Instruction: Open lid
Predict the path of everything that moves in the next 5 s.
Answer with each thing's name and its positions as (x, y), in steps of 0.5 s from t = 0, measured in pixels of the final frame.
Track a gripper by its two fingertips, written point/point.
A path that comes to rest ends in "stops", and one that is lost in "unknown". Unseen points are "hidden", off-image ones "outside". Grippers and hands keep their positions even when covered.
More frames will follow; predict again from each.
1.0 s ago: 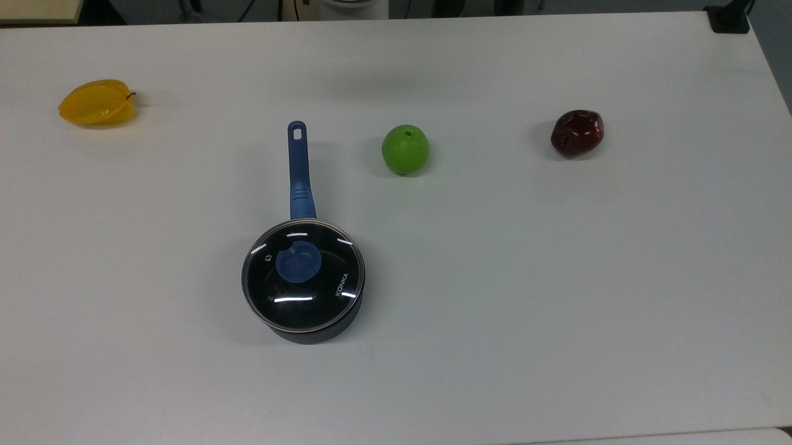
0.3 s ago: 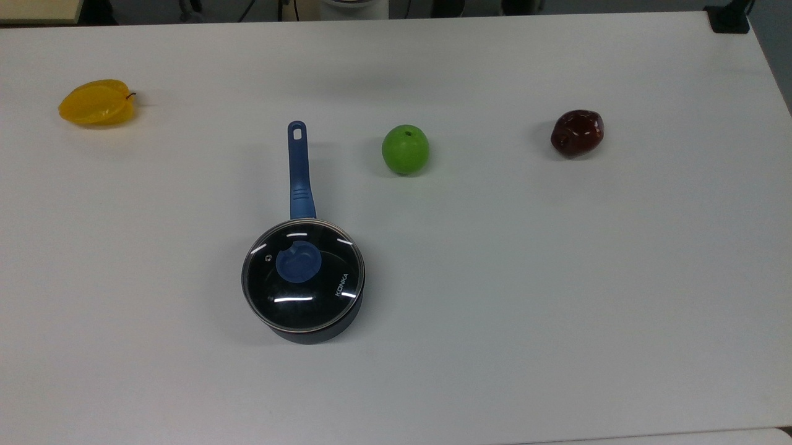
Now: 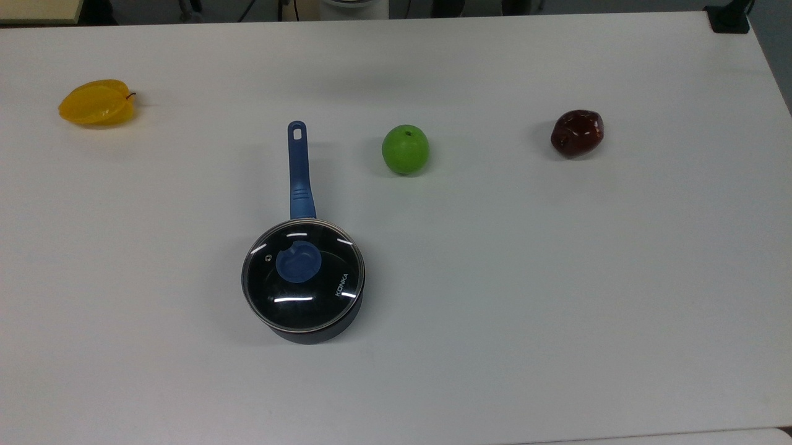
gripper: outside outside/(285, 6) (226, 27)/(288, 41) (249, 109)/(301, 134) (265, 180)/(300, 222) (280, 227)/(313, 272) (270, 232)/(304, 277) (275, 237)/(309, 282) (281, 243)/(313, 284) (287, 252)/(310, 281) (282, 252)/(305, 281)

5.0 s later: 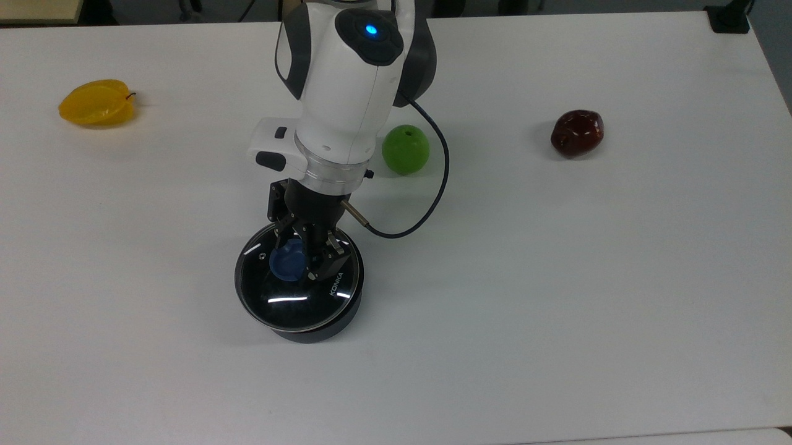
glass lid with blue knob: (297, 274) (286, 267) (241, 249) (127, 232) (91, 228) (130, 240) (153, 250) stops
gripper: (282, 252)/(305, 281) (273, 244)/(295, 273) (228, 225)/(247, 257) (108, 207)/(119, 240) (75, 206)/(82, 236) (121, 219)/(131, 248) (143, 229)/(155, 257) (143, 228)/(157, 259) (130, 217)/(149, 261) (124, 167)/(144, 213) (209, 54)/(263, 86)

